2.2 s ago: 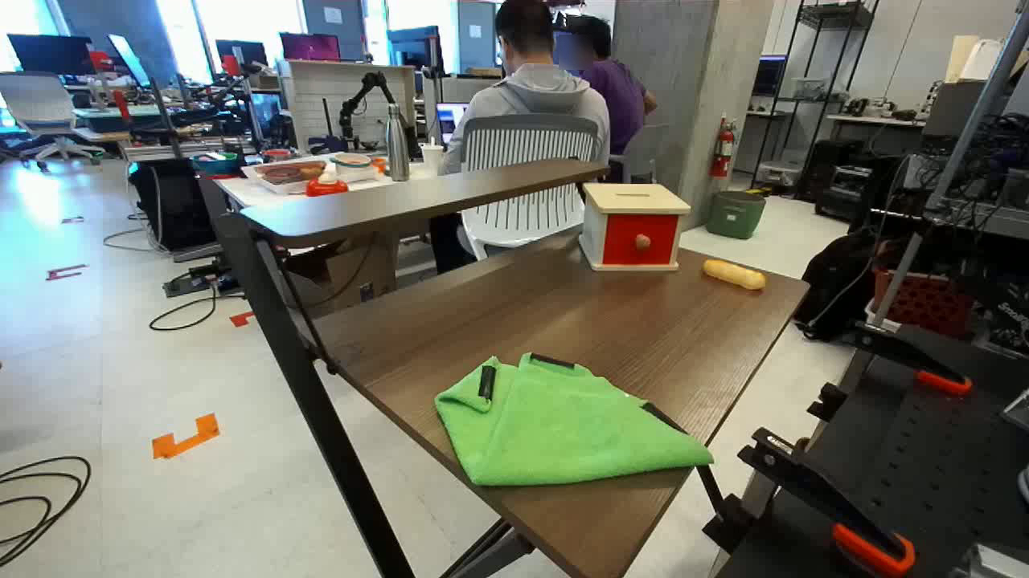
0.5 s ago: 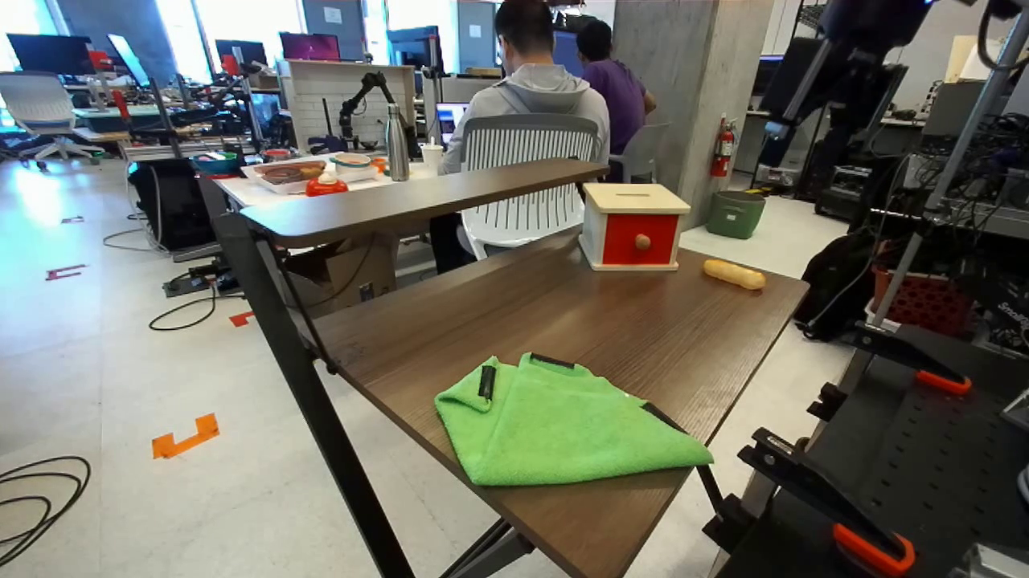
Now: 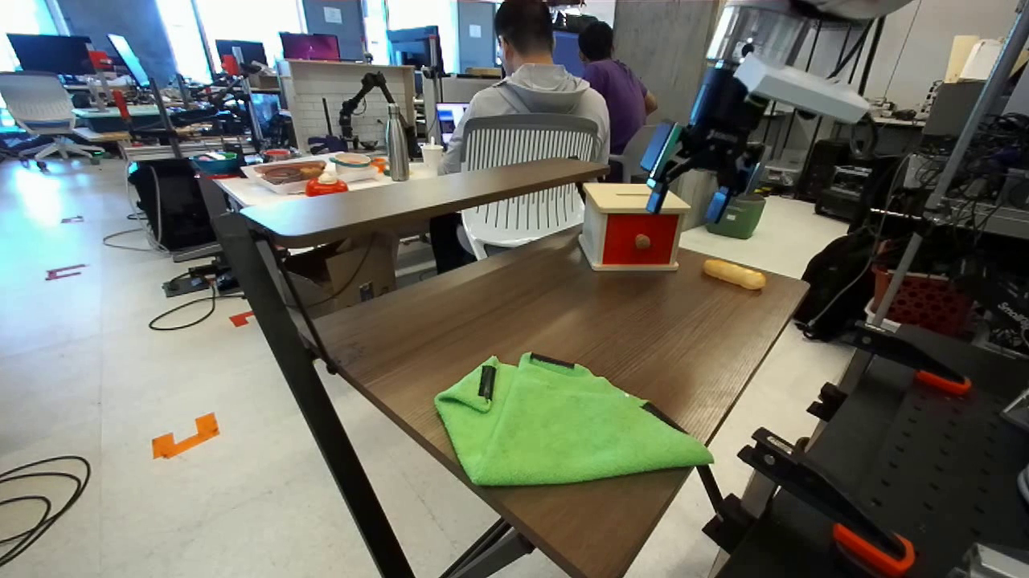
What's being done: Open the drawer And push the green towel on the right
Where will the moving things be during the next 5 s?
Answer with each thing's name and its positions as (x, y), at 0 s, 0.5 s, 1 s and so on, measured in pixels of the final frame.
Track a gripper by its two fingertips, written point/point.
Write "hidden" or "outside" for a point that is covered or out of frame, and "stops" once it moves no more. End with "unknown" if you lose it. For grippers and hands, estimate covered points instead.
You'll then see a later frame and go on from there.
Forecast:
red-fronted wooden drawer: (635, 231) (635, 231) (635, 231) (635, 231) (635, 231) (636, 233) (644, 243) (656, 256) stops
gripper: (711, 221)/(657, 214) (666, 244)/(614, 237) (665, 247)/(615, 243) (659, 251)/(622, 249) (650, 253)/(636, 253) (652, 254)/(638, 254) (668, 269)/(652, 270) (699, 275)/(673, 277) (753, 251)/(697, 254) (770, 238)/(719, 247) (754, 250)/(708, 266)

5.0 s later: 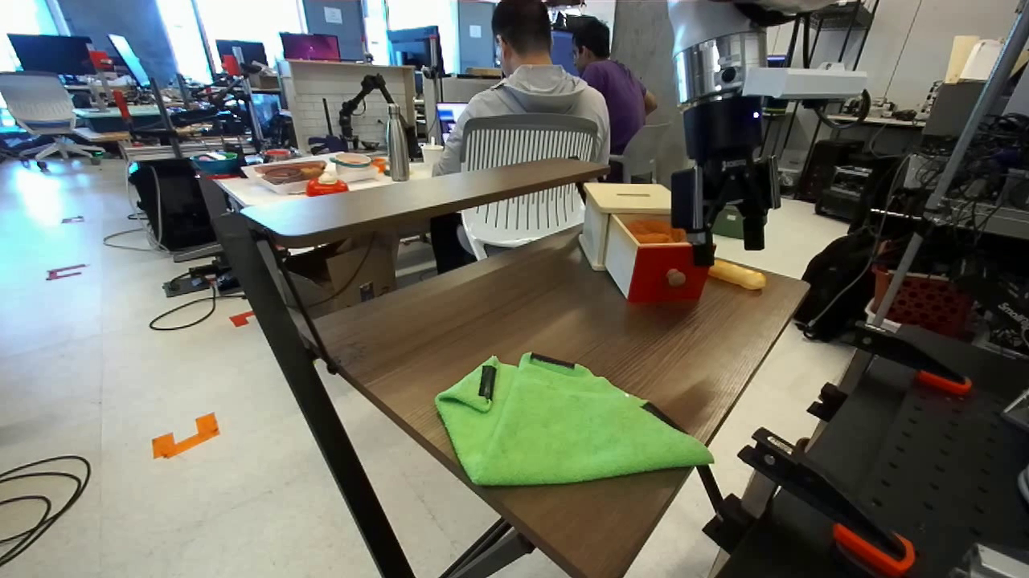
green towel: (559, 425) (559, 425) (559, 425) (559, 425) (559, 425) (559, 425) (559, 424) (552, 416) (547, 399) (547, 362) (547, 325)
gripper: (754, 250)/(708, 266) (756, 250)/(709, 266) (727, 279)/(689, 309) (672, 314)/(643, 363) (620, 326)/(597, 379) (600, 353)/(588, 406) (586, 379)/(573, 435) (565, 386)/(548, 440) (558, 369)/(534, 415) (557, 335)/(525, 371) (566, 320)/(529, 351)

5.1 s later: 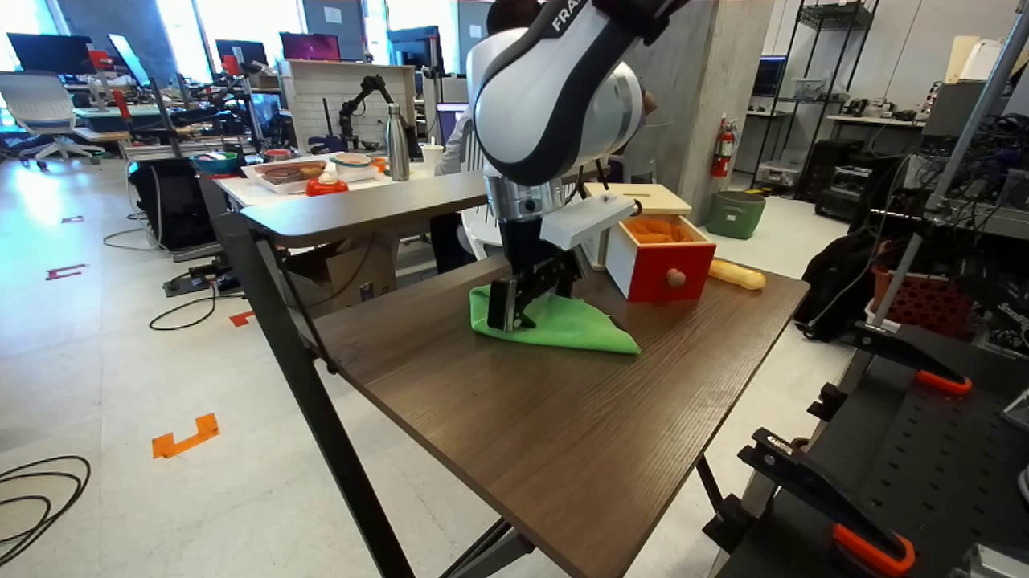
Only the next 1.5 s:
green towel: (547, 320) (548, 305) (540, 304) (521, 315)
gripper: (566, 318)/(529, 347) (570, 300)/(530, 325) (567, 297)/(525, 321) (543, 280)/(495, 308)

